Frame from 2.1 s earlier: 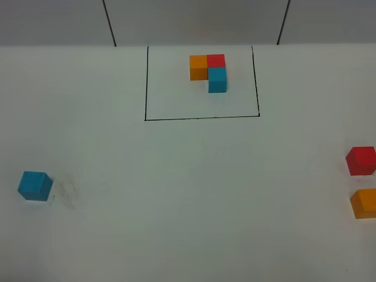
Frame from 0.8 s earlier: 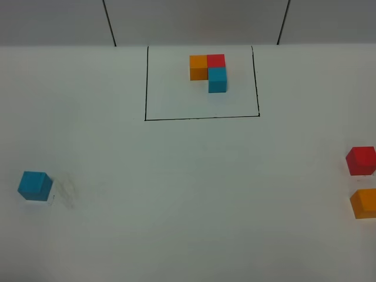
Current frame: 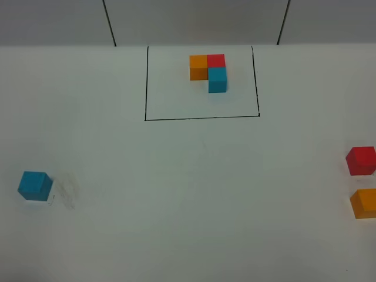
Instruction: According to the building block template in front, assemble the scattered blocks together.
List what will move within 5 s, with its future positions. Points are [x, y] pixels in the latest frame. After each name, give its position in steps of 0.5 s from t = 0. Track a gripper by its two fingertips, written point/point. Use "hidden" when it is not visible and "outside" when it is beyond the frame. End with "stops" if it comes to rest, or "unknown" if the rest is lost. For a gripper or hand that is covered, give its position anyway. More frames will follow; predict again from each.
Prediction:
blue cube: [35, 186] [35, 186] [35, 186] [35, 186] [35, 186] [35, 186] [35, 186] [34, 188] [52, 190] [74, 186] hidden
left gripper: outside outside outside [12, 172]/[8, 189] [38, 171]/[25, 187] [53, 176]/[40, 190] [60, 176]/[42, 190] [60, 177]/[39, 190] [68, 179]/[60, 198] [80, 173]/[92, 204] [104, 171]/[109, 202]

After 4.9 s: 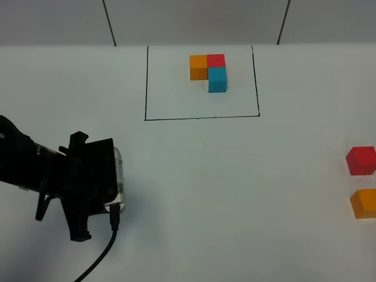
blue cube: hidden [120, 164] [166, 163] [193, 161] [205, 165] [208, 168] [207, 173] stops
left gripper: [98, 179]/[102, 209] [124, 150]/[130, 180] [168, 150]/[172, 179] [195, 149]/[198, 177] [207, 153]/[209, 180] [209, 156]/[211, 184] [209, 161]/[210, 189] [210, 159]/[212, 189] [211, 154]/[215, 193] [212, 151]/[216, 189] [216, 145]/[223, 178]

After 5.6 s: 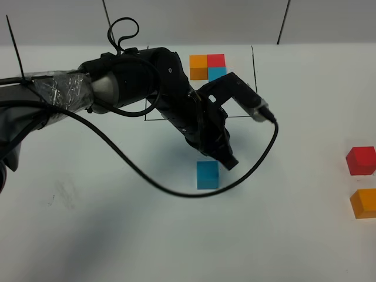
left gripper: [222, 136]/[232, 164] [213, 117]/[206, 136] [204, 98]/[179, 108] [127, 97]/[94, 113] [56, 133]/[21, 156] outside outside outside outside outside outside

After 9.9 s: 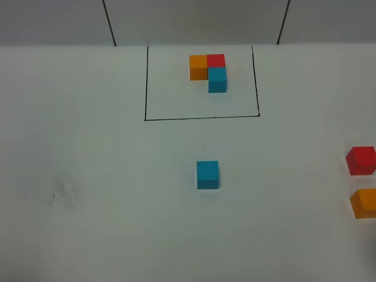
red cube: [361, 161] [361, 161] [361, 161] [361, 161] [361, 161] [361, 161] hidden [344, 136] [321, 98] [249, 98] [193, 97]
right gripper: outside outside [359, 166]/[348, 149] [348, 168]/[339, 151] [348, 172]/[340, 156] [346, 171]/[340, 155] [337, 162]/[349, 149] [322, 145]/[339, 130] [297, 113]/[308, 99] [227, 121]/[235, 103] [170, 113]/[180, 98]

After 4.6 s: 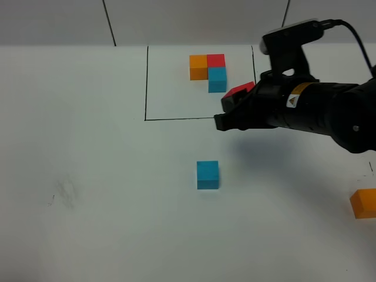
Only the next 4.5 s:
red cube: [240, 98] [189, 96] hidden [194, 125] [217, 130] [215, 128] [213, 135] [211, 139] [208, 145] [205, 150]
right gripper: [218, 122]/[226, 103] [165, 113]/[176, 98] [164, 121]/[179, 103] [166, 118]/[187, 112] [185, 120]/[207, 119] [183, 119]/[204, 117] [182, 125]/[202, 124] [179, 128]/[200, 128] [176, 133]/[196, 133] [172, 138]/[193, 138]

